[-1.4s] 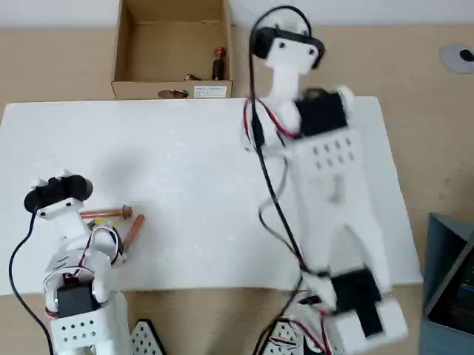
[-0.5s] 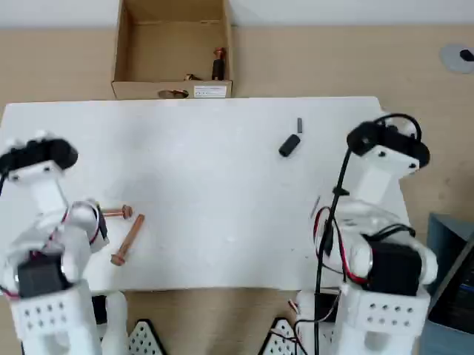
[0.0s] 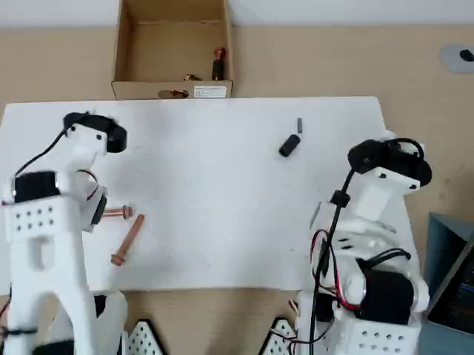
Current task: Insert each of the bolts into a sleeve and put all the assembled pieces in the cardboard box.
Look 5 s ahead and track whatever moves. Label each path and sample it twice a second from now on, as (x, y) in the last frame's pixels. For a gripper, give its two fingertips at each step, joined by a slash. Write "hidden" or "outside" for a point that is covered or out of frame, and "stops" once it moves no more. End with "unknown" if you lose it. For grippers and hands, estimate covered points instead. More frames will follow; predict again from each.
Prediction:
copper bolt: (104, 213) (104, 213) (104, 213) (104, 213) hidden hidden hidden (94, 183) (95, 184) (96, 187) (100, 176)
left gripper: (83, 206)/(89, 212) (93, 205)/(98, 216) (102, 203)/(108, 220) (110, 204)/(115, 223) (115, 208)/(119, 223) (114, 208)/(117, 220) (108, 190)/(111, 206) (102, 174)/(107, 187) (106, 174)/(111, 187) (107, 176)/(112, 189) (105, 164)/(114, 170)
right gripper: (343, 215)/(358, 221) (343, 209)/(358, 214) (342, 202)/(358, 208) (342, 200)/(358, 205) (342, 200)/(358, 205) (342, 200)/(358, 205) (342, 200)/(358, 205) (342, 200)/(358, 205) (342, 200)/(358, 205) (342, 200)/(358, 205) (326, 193)/(343, 195)

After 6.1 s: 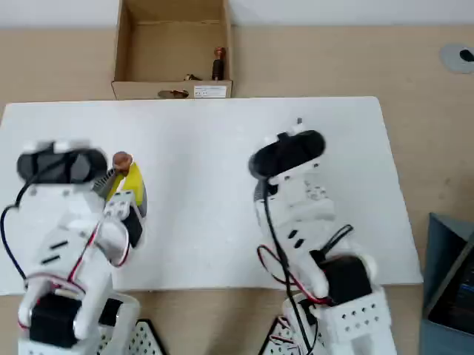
copper bolt: (130, 174) (141, 181) (157, 181) (166, 175) (183, 182) (194, 194) (200, 211) (205, 213) (213, 218) (215, 219) (242, 200)
black sleeve: hidden hidden (227, 185) (216, 211) (213, 213) (214, 212) (215, 213) (215, 213) hidden hidden hidden
left gripper: (117, 169)/(134, 163) (122, 174)/(139, 167) (139, 174)/(155, 166) (148, 169)/(164, 160) (165, 174)/(183, 168) (177, 185)/(195, 180) (184, 200)/(202, 196) (181, 201)/(207, 199) (178, 198)/(208, 197) (168, 192)/(177, 193) (107, 199)/(113, 199)
right gripper: (265, 177)/(281, 172) (233, 172)/(248, 164) (221, 192)/(236, 182) (210, 217)/(224, 206) (207, 219)/(221, 207) (208, 219)/(221, 206) (208, 219)/(221, 206) (209, 218)/(223, 205) (209, 218)/(223, 204) (210, 218)/(223, 204) (235, 205)/(250, 195)

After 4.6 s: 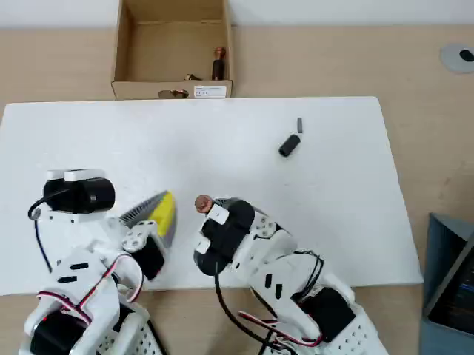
copper bolt: (216, 219) (248, 195) hidden hidden hidden hidden hidden (203, 74) stops
left gripper: (165, 191)/(170, 192) (93, 201)/(99, 200) (95, 222)/(102, 220) (95, 217)/(102, 215) stops
right gripper: (210, 218)/(223, 204) (241, 202)/(256, 192) (228, 121)/(243, 112) (211, 70)/(225, 62) (197, 63)/(210, 55) (198, 71)/(212, 62) (204, 69)/(222, 59) (210, 68)/(232, 56) (272, 69)/(298, 64) (283, 99)/(309, 104) (280, 127)/(306, 136)

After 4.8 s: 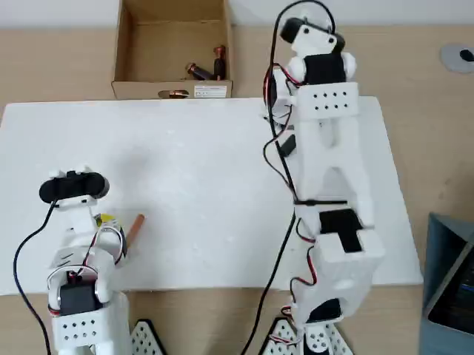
black sleeve: (290, 145) (290, 145) (290, 145) (290, 145) (290, 141) (293, 123) (308, 113) hidden hidden hidden hidden
left gripper: (96, 217)/(103, 214) (96, 217)/(103, 214) (96, 217)/(103, 214) (96, 217)/(103, 214) (96, 217)/(103, 214) (96, 217)/(103, 214) (96, 217)/(103, 214) (87, 205)/(95, 204) (73, 204)/(88, 204) (69, 202)/(91, 205) (83, 195)/(107, 203)
right gripper: (279, 124)/(306, 132) (280, 131)/(305, 142) (282, 133)/(304, 146) (284, 136)/(301, 151) (285, 135)/(297, 147) (290, 116)/(299, 129) (306, 106)/(316, 120) (323, 139)/(337, 149) (325, 176)/(341, 182) (322, 197)/(338, 199) (315, 195)/(333, 195)

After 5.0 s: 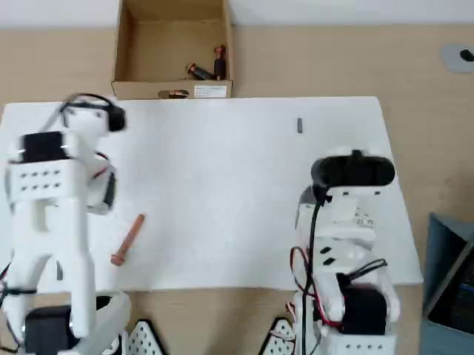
copper bolt: (128, 240) (128, 240) (128, 240) (128, 240) (126, 238) (120, 224) (115, 205) (113, 184) (108, 167) (98, 151) (101, 153)
left gripper: (83, 195)/(107, 203) (118, 240)/(139, 245) (115, 240)/(137, 248) (115, 242)/(133, 249) (114, 241)/(128, 247) (110, 228)/(124, 233) (108, 212)/(122, 213) (111, 194)/(124, 189) (112, 175)/(121, 167) (107, 157)/(113, 147) (108, 158)/(113, 149)
right gripper: (315, 195)/(333, 195) (316, 188)/(333, 186) (315, 188)/(333, 186) stops

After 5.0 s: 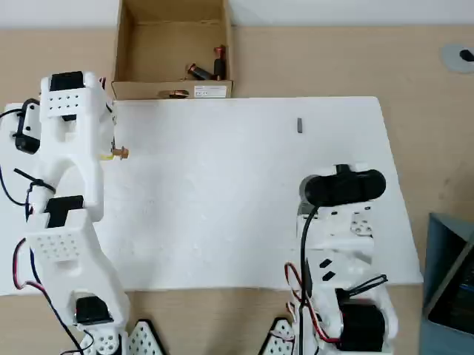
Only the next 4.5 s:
left gripper: (108, 158)/(113, 149) (106, 158)/(114, 145) (76, 124)/(83, 116) (86, 129)/(92, 131) (96, 133)/(101, 145) (101, 140)/(106, 159) (102, 148)/(106, 167) (107, 150)/(111, 170) (116, 151)/(120, 172) (118, 152)/(122, 173)

